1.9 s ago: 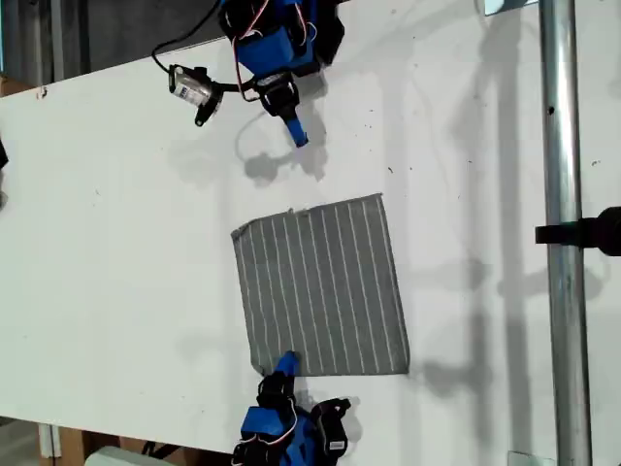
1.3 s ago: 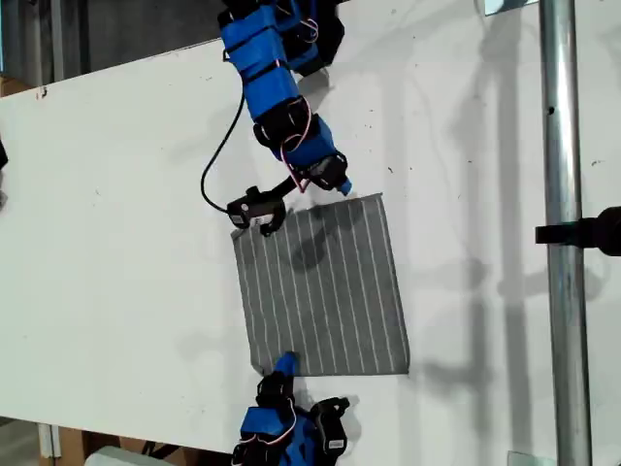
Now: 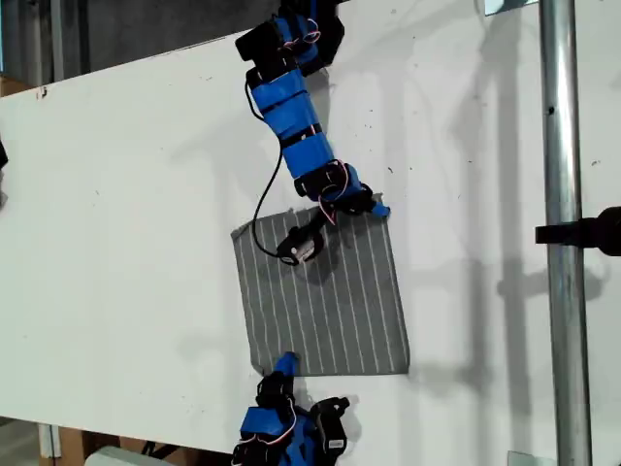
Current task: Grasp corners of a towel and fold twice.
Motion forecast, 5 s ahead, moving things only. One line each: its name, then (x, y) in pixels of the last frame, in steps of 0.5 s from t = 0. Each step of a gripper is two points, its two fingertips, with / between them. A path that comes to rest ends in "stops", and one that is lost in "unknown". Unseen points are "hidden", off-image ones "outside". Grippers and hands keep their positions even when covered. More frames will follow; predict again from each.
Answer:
gray striped towel: (321, 290) (321, 290) (320, 290) (319, 290) (319, 290) (319, 290) (319, 291) (318, 292) (323, 287) (315, 281) (285, 283)
robot's left gripper: (293, 356)/(293, 355) (293, 356)/(293, 355) (295, 359)/(295, 359) (348, 355)/(348, 354) (380, 377)/(390, 364) (400, 357)/(413, 338) (398, 361)/(407, 343) (405, 354)/(405, 353) (401, 349)/(402, 349) (325, 335)/(325, 335) (241, 342)/(241, 341)
robot's right gripper: (362, 202)/(343, 190) (365, 208)/(364, 208) (364, 208)/(363, 208) (361, 209)/(360, 208) (359, 209)/(358, 208) (359, 207)/(358, 207) (359, 207)/(358, 207) (359, 207)/(358, 207) (378, 195)/(377, 195) (317, 212)/(316, 212) (238, 224)/(238, 224)

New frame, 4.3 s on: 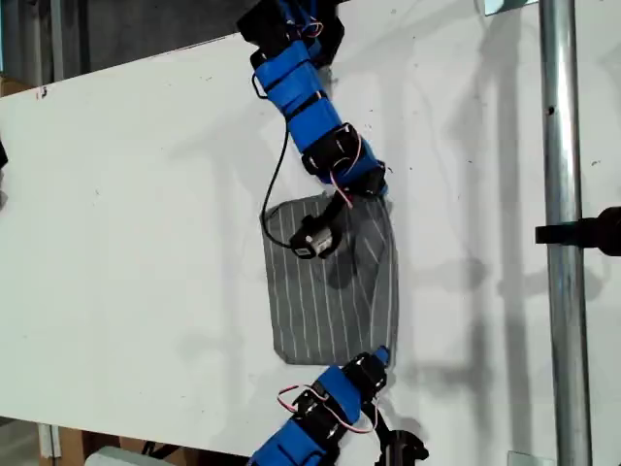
gray striped towel: (331, 281) (296, 282) (273, 285) (276, 284) (277, 283) (277, 282) (277, 282) (277, 282) (278, 293) (278, 209) (281, 212)
robot's left gripper: (386, 350)/(387, 349) (272, 333)/(272, 333) (234, 351)/(234, 351) (286, 352)/(286, 351) (289, 354)/(290, 341) (290, 360)/(290, 358) (307, 351)/(307, 351) (313, 354)/(313, 354) stops
robot's right gripper: (374, 195)/(373, 195) (272, 217)/(272, 216) (222, 228)/(222, 228) (274, 214)/(274, 214) (281, 195)/(266, 178) (266, 153)/(258, 136) (254, 167)/(253, 139) (263, 199)/(265, 170) (270, 230)/(271, 217) (257, 153)/(257, 152) (264, 170)/(264, 169)

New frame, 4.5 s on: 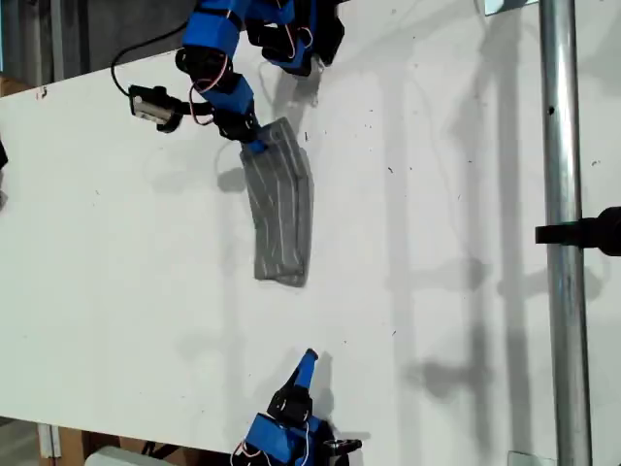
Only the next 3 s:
gray striped towel: (278, 203) (281, 213) (284, 223) (286, 232) stops
robot's right gripper: (258, 146)/(258, 145) (262, 176)/(262, 175) (266, 244)/(266, 243) (256, 248)/(254, 225) (226, 176)/(226, 175) (274, 128)/(274, 128) (288, 122)/(292, 113)

